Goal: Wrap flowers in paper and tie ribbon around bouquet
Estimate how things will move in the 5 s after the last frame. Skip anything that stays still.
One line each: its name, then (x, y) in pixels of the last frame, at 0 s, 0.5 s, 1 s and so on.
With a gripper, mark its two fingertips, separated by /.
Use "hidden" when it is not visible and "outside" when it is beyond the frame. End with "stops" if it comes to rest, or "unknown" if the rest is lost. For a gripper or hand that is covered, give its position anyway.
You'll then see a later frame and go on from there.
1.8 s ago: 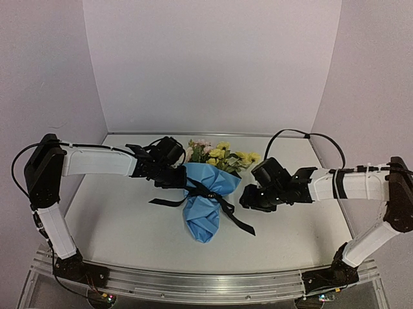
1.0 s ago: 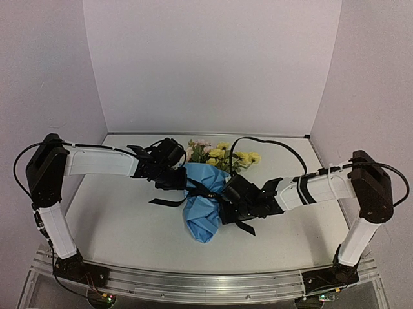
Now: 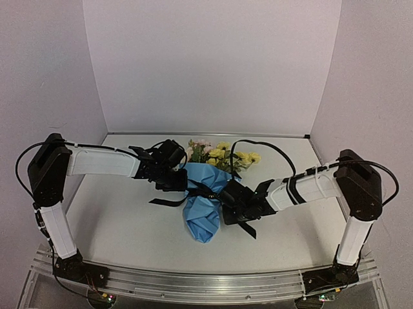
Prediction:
right gripper: (224, 217)/(226, 222) (233, 213)/(234, 218) (238, 211)/(239, 216) (238, 208)/(240, 213) (239, 202)/(241, 207) (240, 195)/(242, 201) (240, 198)/(243, 203) (228, 207)/(227, 214) (227, 205)/(224, 211) (229, 203)/(227, 207) (233, 202)/(232, 206)

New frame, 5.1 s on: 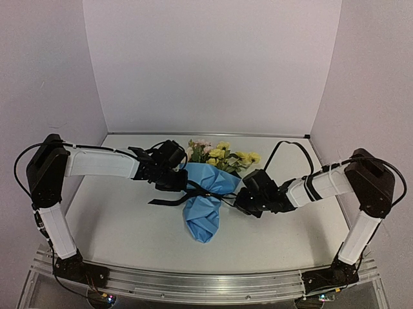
left gripper: (187, 184)/(186, 188) (180, 187)/(179, 191) (172, 185)/(171, 189) (167, 184)/(166, 188) (163, 184)/(163, 189) (161, 185)/(160, 190) (160, 186)/(159, 191) (158, 187)/(158, 191) (157, 188)/(157, 192) stops
right gripper: (235, 202)/(234, 206) (244, 203)/(242, 207) (249, 206)/(247, 210) (251, 207)/(249, 211) (255, 208)/(254, 212) (259, 206)/(257, 211) (261, 205)/(260, 210) (263, 204)/(262, 209) stops

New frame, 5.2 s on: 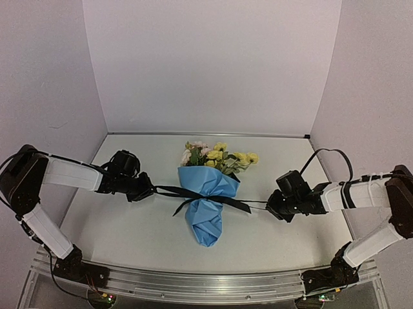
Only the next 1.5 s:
left gripper: (154, 188)/(155, 192) (156, 173)/(156, 176) (155, 149)/(155, 152) (154, 128)/(154, 132)
right gripper: (267, 204)/(266, 209) (265, 196)/(268, 202) (276, 165)/(279, 175) (285, 138)/(289, 152)

